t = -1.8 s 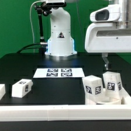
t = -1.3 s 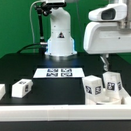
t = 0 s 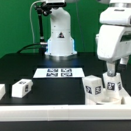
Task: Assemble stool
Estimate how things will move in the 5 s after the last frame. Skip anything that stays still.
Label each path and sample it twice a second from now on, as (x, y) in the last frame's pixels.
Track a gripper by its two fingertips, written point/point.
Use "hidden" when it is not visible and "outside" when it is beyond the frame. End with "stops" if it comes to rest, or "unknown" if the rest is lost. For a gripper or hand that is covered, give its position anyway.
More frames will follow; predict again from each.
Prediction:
white stool leg: (113, 86) (113, 86) (113, 86) (112, 86) (113, 86) (113, 86) (115, 86) (118, 87) (119, 87) stops
white stool leg: (93, 89) (93, 89) (92, 88) (89, 86) (89, 86) (89, 86) (89, 86) (91, 87) (93, 88) (94, 88) (94, 87)
round white stool seat: (103, 100) (103, 100) (103, 100) (101, 98) (102, 98) (102, 98) (103, 98) (103, 99) (104, 99) (104, 99) (103, 98)
gripper: (113, 75)/(121, 70) (111, 80)/(120, 75) (112, 79)/(119, 76) (109, 78)/(119, 77) (107, 78)/(120, 78) (108, 77)/(121, 79) (110, 76)/(121, 79) (114, 78)/(121, 80) (117, 77)/(120, 81) (120, 77)/(120, 81) (123, 77)/(121, 81)

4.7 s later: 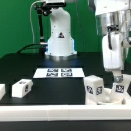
white stool leg: (120, 88) (120, 88) (117, 87) stops
white stool leg: (94, 88) (94, 86) (91, 89) stops
round white stool seat: (104, 99) (103, 98) (101, 100) stops
gripper: (121, 77)/(119, 81) (123, 77)/(120, 81) (121, 72)/(121, 79) (114, 63)/(120, 69) (103, 64)/(115, 68) (89, 64)/(104, 67) (72, 67)/(94, 68) (41, 73)/(62, 74) (41, 73)/(62, 74) (10, 75)/(28, 76) (9, 76)/(27, 77)

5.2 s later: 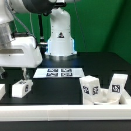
white stool leg: (22, 88) (22, 88) (22, 88) (22, 88) (22, 88) (22, 88) (22, 88) (22, 88) (28, 79) (33, 73) (38, 72)
gripper: (6, 78)/(24, 79) (9, 77)/(26, 78) (11, 77)/(28, 78) (10, 80)/(26, 81) (10, 84)/(27, 84) (11, 84)/(28, 86) (11, 85)/(28, 87) (17, 88)/(26, 89) (19, 82)/(29, 83) (31, 69)/(40, 71) (29, 74)/(39, 75)

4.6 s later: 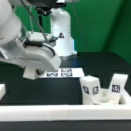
white stool leg: (34, 72) (39, 72) (52, 69) (68, 66) (84, 65) (85, 65) (95, 66) (95, 70) (94, 72) (94, 72) (94, 74)
gripper: (29, 70)/(39, 72) (32, 72)/(42, 73) (50, 62)/(60, 62) (57, 63)/(68, 63) (78, 61)/(90, 60) (80, 61)/(92, 61) (89, 62)/(102, 62) (90, 66)/(102, 66) (89, 67)/(102, 67) (88, 68)/(101, 68) (89, 70)/(102, 70)

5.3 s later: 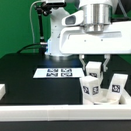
white stool leg: (117, 87) (117, 87) (116, 86) (117, 86) (119, 87) stops
white stool leg: (91, 89) (91, 88) (90, 88) (91, 88) (94, 88) stops
white stool leg: (94, 75) (96, 78) (96, 80) (95, 81) (98, 81) (97, 81) stops
round white stool seat: (101, 100) (101, 99) (101, 99) (101, 99) (103, 99) stops
gripper: (89, 70)/(101, 71) (91, 72)/(103, 73) (91, 75)/(103, 76) (90, 76)/(102, 76) (93, 76)/(105, 77) (93, 76)/(105, 76) (87, 74)/(110, 74) (81, 67)/(105, 66) (79, 66)/(103, 66) (75, 65)/(98, 66) (76, 64)/(100, 64)

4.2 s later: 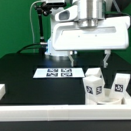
white stool leg: (120, 87) (120, 87) (120, 87) (120, 87) (120, 87) (120, 87) (119, 88) (117, 90) (115, 91) (112, 92) (110, 93)
white stool leg: (94, 88) (94, 88) (94, 88) (94, 88) (94, 88) (94, 88) (92, 88) (91, 87) (90, 85) (89, 84) (90, 84)
white stool leg: (96, 81) (96, 81) (96, 81) (96, 81) (96, 81) (96, 81) (98, 81) (102, 81) (106, 81) (108, 81) (109, 81)
gripper: (78, 67)/(102, 67) (73, 64)/(96, 65) (80, 65)/(104, 64) (85, 65)/(108, 64) (84, 70)/(107, 69) (86, 71)/(104, 71) (89, 71)/(100, 71) (97, 70)/(108, 71) (99, 71)/(111, 71) (104, 71)/(115, 72) (105, 71)/(114, 72)

